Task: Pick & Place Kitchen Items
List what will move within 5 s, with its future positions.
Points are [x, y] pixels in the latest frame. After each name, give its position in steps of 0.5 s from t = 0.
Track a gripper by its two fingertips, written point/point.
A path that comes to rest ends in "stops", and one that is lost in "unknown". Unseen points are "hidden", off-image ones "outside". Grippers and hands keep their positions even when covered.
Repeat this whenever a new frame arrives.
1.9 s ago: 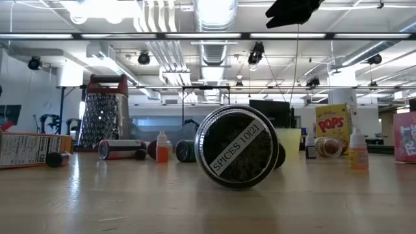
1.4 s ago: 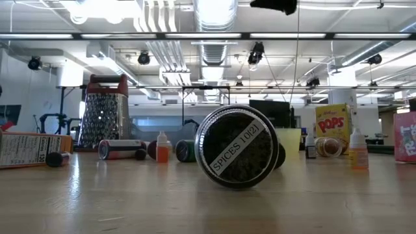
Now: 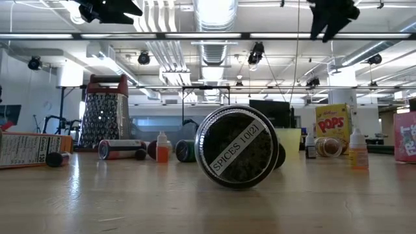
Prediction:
yellow Pops cereal box: [333, 129] [333, 129] [333, 129] [333, 129] [333, 129] [333, 129] [333, 129] [333, 129] [333, 129] [329, 125] [305, 105]
robot's left gripper: [134, 24]/[143, 16] [135, 26]/[144, 18] [139, 31]/[148, 24] stops
robot's right gripper: [314, 42]/[325, 44] [336, 74]/[346, 75] [338, 99]/[347, 101] [339, 115]/[348, 117] [336, 121]/[344, 122] [338, 122]/[345, 123] [340, 123]/[345, 124] [340, 123]/[344, 124] [340, 123]/[344, 124] [340, 123]/[344, 124] [335, 118]/[339, 120]

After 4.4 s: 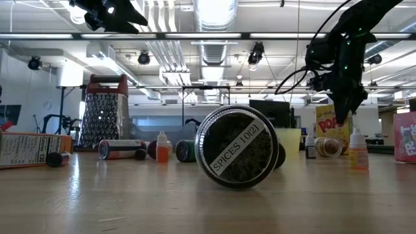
yellow Pops cereal box: [333, 129] [310, 109] [286, 89] [261, 79] [235, 84] [230, 99] [225, 113] [222, 123] [223, 125] hidden hidden
robot's right gripper: [340, 123]/[344, 124] [339, 122]/[343, 123] [302, 85]/[305, 89] [263, 74]/[265, 77] [241, 81]/[242, 84] [226, 96]/[227, 97] [226, 111]/[226, 111] [225, 118]/[225, 118] [226, 121]/[227, 121] [228, 126]/[228, 126] [226, 125]/[226, 125]

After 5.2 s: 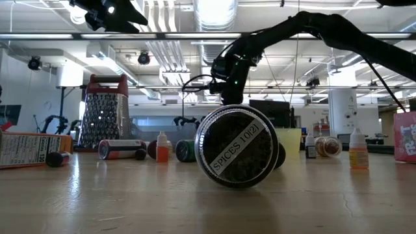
robot's right gripper: [225, 122]/[226, 123] [227, 97]/[227, 97] [240, 60]/[241, 62] [257, 11]/[258, 16] [271, 1]/[270, 6] [271, 22]/[271, 25] [279, 61]/[278, 65] [270, 102]/[270, 106] [257, 133]/[259, 135] [242, 145]/[245, 145] [231, 142]/[235, 143]

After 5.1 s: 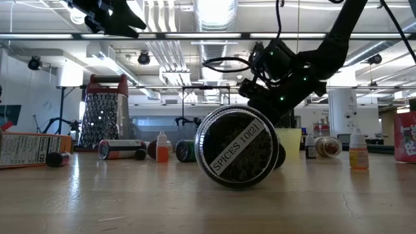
robot's left gripper: [139, 37]/[147, 29] [139, 37]/[147, 29] [139, 37]/[147, 29] [139, 37]/[147, 29] [142, 35]/[148, 24] [155, 51]/[161, 40] [165, 69]/[172, 59] [176, 77]/[182, 65] [194, 72]/[196, 57] [204, 72]/[204, 55] [209, 69]/[210, 56]
robot's right gripper: [230, 143]/[233, 144] [230, 147]/[233, 147] [231, 147]/[233, 147] [231, 147]/[233, 147] [231, 146]/[232, 147] [226, 139]/[225, 142] [220, 122]/[218, 125] [218, 99]/[215, 103] [221, 100]/[218, 104] [221, 102]/[218, 104] [215, 94]/[213, 97]

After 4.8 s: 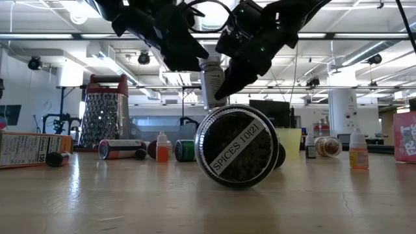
white-labelled spice bottle: [213, 83] [210, 79] [210, 77] [209, 76] [206, 75] [199, 74] [183, 75] [171, 83] [159, 87] [153, 94] [170, 101]
robot's left gripper: [208, 71]/[208, 57] [209, 69]/[211, 57] [210, 67]/[211, 56] [210, 65]/[211, 58] [210, 65]/[211, 58] [203, 62]/[204, 55] [183, 63]/[188, 59] [169, 72]/[177, 69] [156, 77]/[166, 76] [150, 84]/[161, 83] [163, 94]/[174, 91]
robot's right gripper: [217, 96]/[215, 99] [214, 92]/[212, 95] [213, 89]/[210, 93] [211, 87]/[209, 91] [212, 89]/[210, 93] [235, 89]/[229, 94] [262, 71]/[258, 79] [283, 77]/[284, 83] [289, 81]/[292, 85] stops

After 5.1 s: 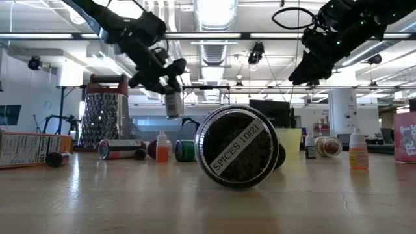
white-labelled spice bottle: [174, 102] [180, 115] [184, 127] [185, 134] stops
robot's left gripper: [169, 94]/[180, 91] [179, 104]/[189, 103] [179, 118]/[188, 117] [180, 124]/[190, 122] [180, 123]/[192, 121] [181, 114]/[194, 112] [175, 83]/[187, 79] [173, 51]/[183, 44] [172, 33]/[177, 23] [165, 33]/[167, 21] [158, 47]/[157, 34]

